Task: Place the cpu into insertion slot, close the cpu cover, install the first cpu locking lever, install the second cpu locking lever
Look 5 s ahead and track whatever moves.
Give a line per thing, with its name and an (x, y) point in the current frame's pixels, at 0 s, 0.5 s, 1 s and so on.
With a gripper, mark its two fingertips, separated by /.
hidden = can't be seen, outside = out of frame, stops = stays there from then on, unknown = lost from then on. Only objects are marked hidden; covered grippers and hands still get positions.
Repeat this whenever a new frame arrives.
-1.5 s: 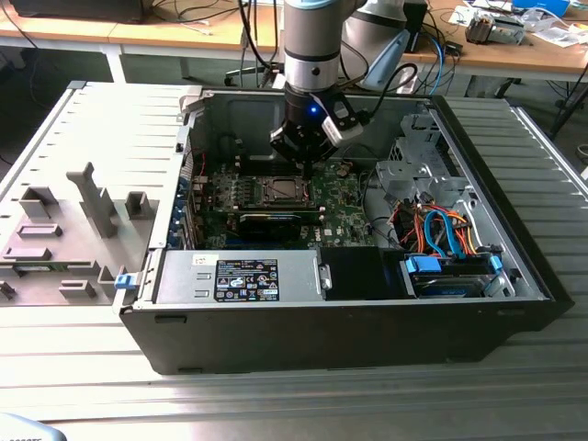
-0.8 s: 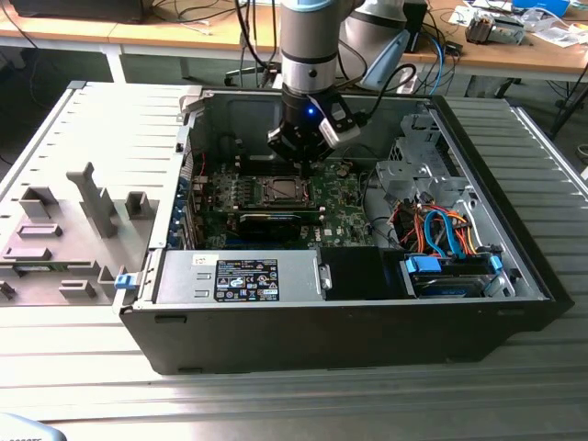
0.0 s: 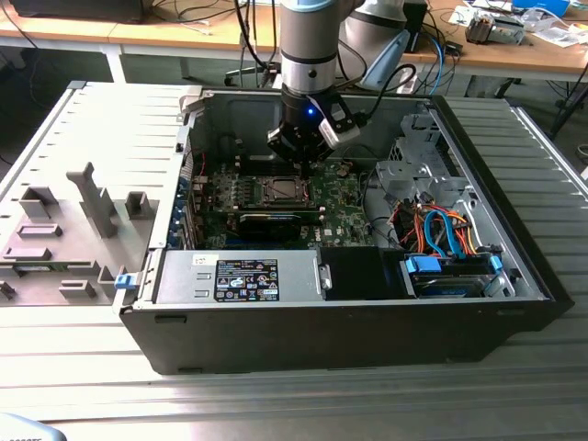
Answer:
metal cpu locking lever: (301, 186) (299, 185) (296, 184) (289, 187) (282, 191) stops

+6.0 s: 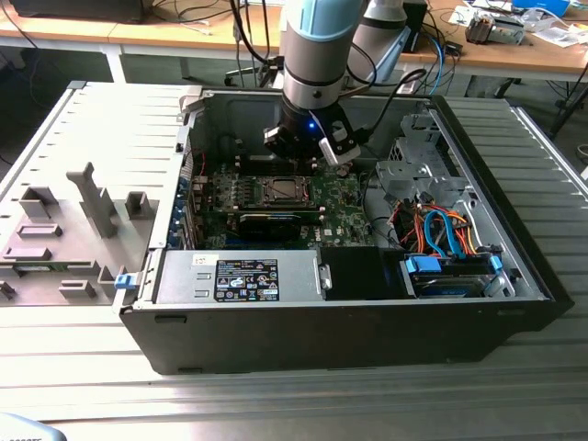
gripper: (300, 172)/(300, 172) (300, 170)/(300, 170) (300, 169)/(300, 169) (301, 169)/(300, 169) (301, 169)/(300, 169) (301, 172)/(301, 172) (302, 181)/(302, 181) (302, 188)/(302, 188) (295, 192)/(294, 192) (285, 193)/(285, 193) (279, 198)/(279, 198)

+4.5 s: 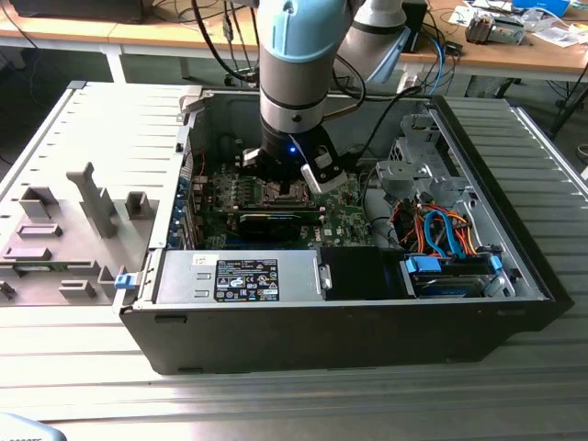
gripper: (285, 193)/(285, 193) (279, 198)/(279, 198) (271, 201)/(271, 201) (269, 204)/(268, 204) (266, 206)/(266, 206) stops

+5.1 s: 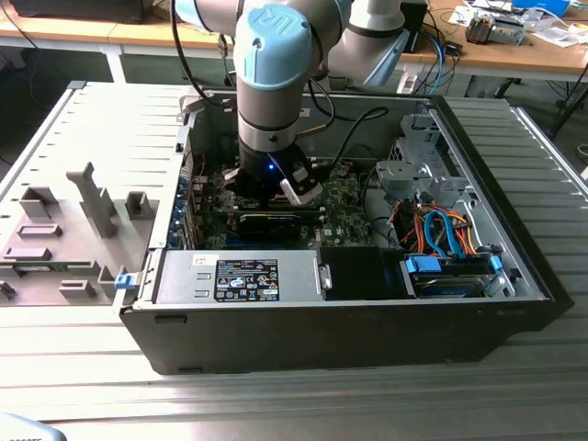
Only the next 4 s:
gripper: (263, 208)/(263, 208) (271, 205)/(271, 205) (277, 202)/(277, 202) (279, 195)/(279, 195) (280, 190)/(280, 190) (282, 186)/(282, 186) (286, 183)/(286, 183) stops

